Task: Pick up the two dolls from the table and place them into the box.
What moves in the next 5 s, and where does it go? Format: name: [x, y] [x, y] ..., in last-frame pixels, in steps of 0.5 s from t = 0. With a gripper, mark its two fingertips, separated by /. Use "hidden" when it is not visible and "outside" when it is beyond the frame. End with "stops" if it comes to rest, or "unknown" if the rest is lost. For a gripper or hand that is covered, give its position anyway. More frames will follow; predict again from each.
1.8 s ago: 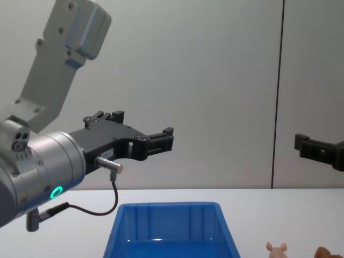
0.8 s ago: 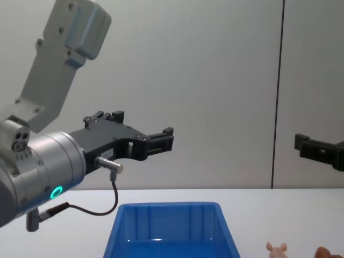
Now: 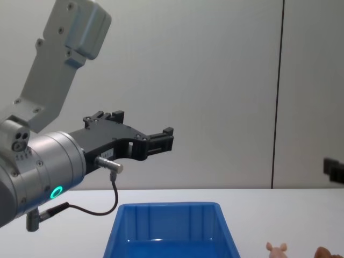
brown toy lion: [327, 255] [327, 255] [327, 255] [327, 255] [327, 255] [329, 253] [320, 213] [267, 186] [208, 210] [179, 256] hidden
right gripper: [328, 167]/[343, 153] [327, 221]/[343, 206] outside outside outside outside [310, 217]/[333, 209] [259, 190]/[282, 181] [196, 189]/[225, 178] [165, 201]/[207, 186] [201, 213]/[248, 197]

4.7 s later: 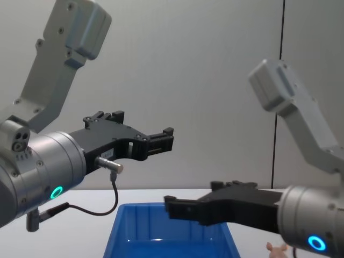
pink toy pig: [277, 253] [277, 253] hidden hidden [277, 253] [276, 253] [277, 247] [269, 218] [232, 220] [197, 238] [172, 246]
right gripper: [169, 205]/[216, 188] [222, 219]/[270, 204] [261, 244]/[311, 231] [265, 253]/[314, 246] [267, 257]/[316, 255] outside [274, 251]/[295, 246] [263, 223]/[284, 218] [224, 200]/[247, 194] [214, 202]/[243, 193] [233, 209]/[269, 197]

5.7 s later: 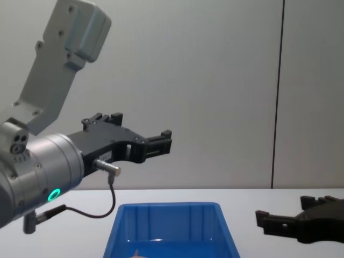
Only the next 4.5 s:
blue toy figure: hidden hidden hidden hidden hidden hidden [51, 257] [57, 236] [97, 231] [156, 246]
left gripper: [118, 119]/[168, 140] [84, 148]/[134, 169] [49, 176]/[100, 197] [36, 213]/[84, 234] outside outside outside [48, 225]/[72, 232] [78, 211]/[106, 222] [128, 188]/[161, 207]
right gripper: [260, 220]/[306, 203] [267, 221]/[313, 204] [275, 223]/[320, 205] stops

